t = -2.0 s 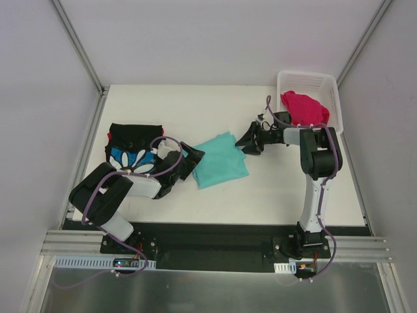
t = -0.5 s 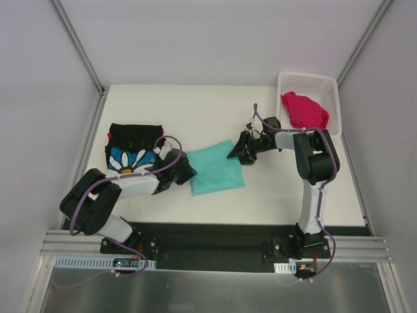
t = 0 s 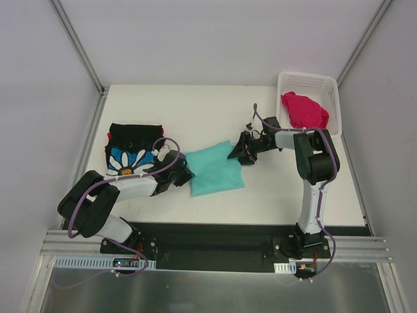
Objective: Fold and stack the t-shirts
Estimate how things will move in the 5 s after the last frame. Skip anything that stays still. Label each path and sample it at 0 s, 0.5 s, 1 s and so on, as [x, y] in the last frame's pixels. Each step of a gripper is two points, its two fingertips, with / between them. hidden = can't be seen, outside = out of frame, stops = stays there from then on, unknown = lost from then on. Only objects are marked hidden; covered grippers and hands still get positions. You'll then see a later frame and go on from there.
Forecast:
folded teal t-shirt: [214, 169] [213, 170] [214, 171] [216, 170] [215, 162] [211, 153] [197, 142] [178, 144] [165, 147] [157, 147] [146, 147]
robot's left gripper: [190, 177]/[193, 175] [191, 177]/[191, 177] [192, 176]/[192, 176] [192, 176]/[192, 175] [191, 166]/[191, 165] [187, 155]/[188, 155] [174, 138]/[174, 137] [156, 135]/[156, 135] [140, 136]/[141, 136] [134, 138]/[135, 138] [122, 138]/[123, 137]
robot's right gripper: [228, 158]/[233, 164] [228, 158]/[233, 164] [232, 164]/[233, 165] [234, 163]/[234, 163] [233, 157]/[233, 157] [231, 147]/[231, 147] [221, 137]/[221, 137] [199, 141]/[199, 142] [186, 145]/[186, 145] [181, 146]/[181, 146] [168, 142]/[168, 142]

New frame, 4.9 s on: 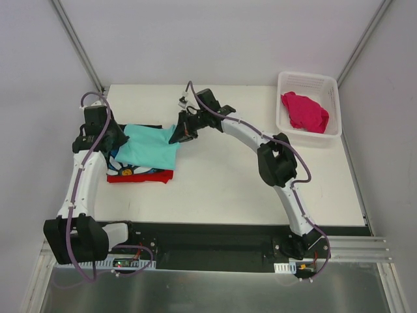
folded teal t-shirt: [148, 147] [137, 148] [135, 153] [139, 159] [139, 159] [139, 156] [141, 147] [141, 150] [138, 155] stops
robot's left gripper: [124, 139]/[125, 138] [112, 133]/[113, 133] [116, 147]/[116, 147] [119, 156]/[120, 155] [120, 157]/[121, 157] [122, 152]/[122, 152] [121, 141]/[121, 141] [122, 146]/[123, 146] [118, 155]/[119, 155] [109, 166]/[127, 152] [105, 154]/[123, 139]
robot's right gripper: [170, 143]/[170, 143] [155, 152]/[155, 152] [155, 149]/[155, 149] [160, 158]/[160, 158] [159, 157]/[159, 157] [159, 152]/[159, 152] [160, 139]/[160, 139] [160, 146]/[160, 147] [156, 151]/[156, 151] [157, 154]/[163, 160] [165, 145]/[171, 151]

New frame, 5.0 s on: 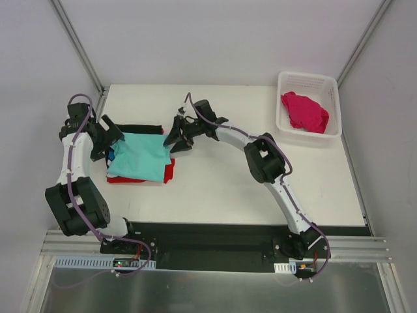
folded teal t-shirt: [139, 157] [139, 157] [139, 157] [139, 157] [139, 157] [139, 157] [139, 157] [140, 157] [141, 158] [145, 163] [154, 175]
folded black t-shirt with daisy print: [135, 150] [135, 150] [135, 150] [135, 150] [135, 150] [135, 150] [135, 150] [135, 150] [136, 151] [141, 155] [151, 164]
folded red t-shirt: [139, 157] [139, 157] [139, 157] [139, 157] [139, 157] [139, 157] [139, 157] [140, 157] [140, 158] [144, 162] [153, 172]
robot's left gripper: [105, 155]/[123, 140] [112, 142]/[130, 129] [121, 143]/[138, 131] [121, 142]/[138, 130] [114, 130]/[132, 119] [97, 135]/[118, 124] [84, 141]/[104, 129] [95, 148]/[111, 134] [103, 152]/[118, 138] [109, 154]/[124, 140] [122, 166]/[138, 151]
robot's right gripper: [164, 145]/[171, 152] [167, 122]/[172, 128] [169, 134]/[173, 141] [168, 133]/[172, 138] [171, 147]/[176, 153] [165, 138]/[169, 142] [170, 149]/[174, 153] [174, 152]/[179, 157] [175, 149]/[179, 153] [175, 148]/[180, 153] [186, 140]/[192, 144]

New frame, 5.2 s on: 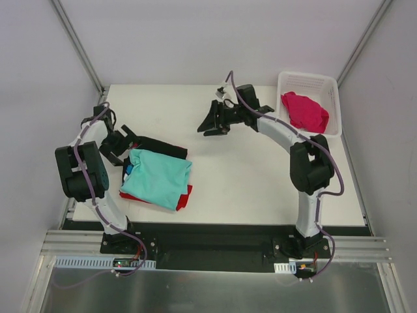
folded teal t-shirt: [157, 179] [158, 180] [160, 180] [160, 181] [161, 181] [171, 184] [198, 187] [203, 187] stops
folded black t-shirt with daisy print: [154, 167] [157, 168] [160, 169] [160, 170] [160, 170] [170, 172] [196, 174] [201, 175] stops
folded red t-shirt: [156, 175] [158, 177] [160, 178] [160, 179] [161, 179] [170, 181] [195, 184] [200, 185] stops
robot's left gripper: [127, 164]/[143, 149] [128, 161]/[145, 148] [101, 151]/[123, 144] [91, 165]/[116, 160] [103, 178]/[127, 172] [112, 187]/[135, 181] [146, 190]/[169, 185] [156, 152]/[179, 145] [172, 176]/[192, 169] [175, 181]/[192, 176] [177, 183]/[194, 178]
robot's right gripper: [198, 131]/[204, 135] [202, 141]/[209, 143] [199, 148]/[207, 150] [197, 154]/[204, 157] [195, 155]/[203, 156] [190, 156]/[198, 158] [195, 152]/[203, 154] [226, 149]/[234, 153] [243, 173]/[254, 175] [239, 194]/[251, 196] [234, 190]/[245, 192]

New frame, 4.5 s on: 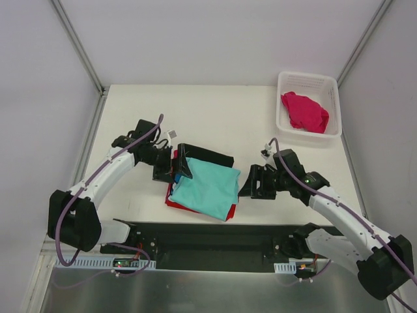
robot's left gripper: [175, 181]/[192, 176] [177, 183]/[194, 178] [176, 179]/[194, 174] [168, 160]/[187, 158] stops
robot's right gripper: [239, 194]/[251, 196] [234, 190]/[245, 192] [229, 184]/[240, 185] [230, 170]/[242, 172] [236, 173]/[247, 176] [233, 170]/[243, 173] [235, 171]/[243, 177] [233, 166]/[239, 173] [232, 170]/[239, 179] [230, 172]/[237, 181] [225, 176]/[230, 183]

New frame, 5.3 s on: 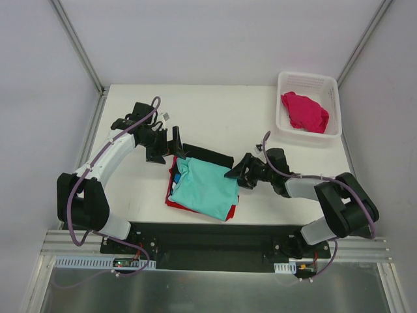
robot's left gripper: [166, 162]/[186, 157] [166, 162]/[186, 157] [167, 162]/[186, 158] [182, 162]/[196, 158] [185, 161]/[198, 156] [175, 171]/[191, 164] [164, 190]/[184, 183] [167, 176]/[187, 169] [175, 177]/[192, 170] [177, 181]/[193, 174] [181, 182]/[194, 174]
robot's right gripper: [225, 175]/[231, 181] [228, 175]/[233, 178] [227, 175]/[229, 176] [224, 173]/[226, 174] stops

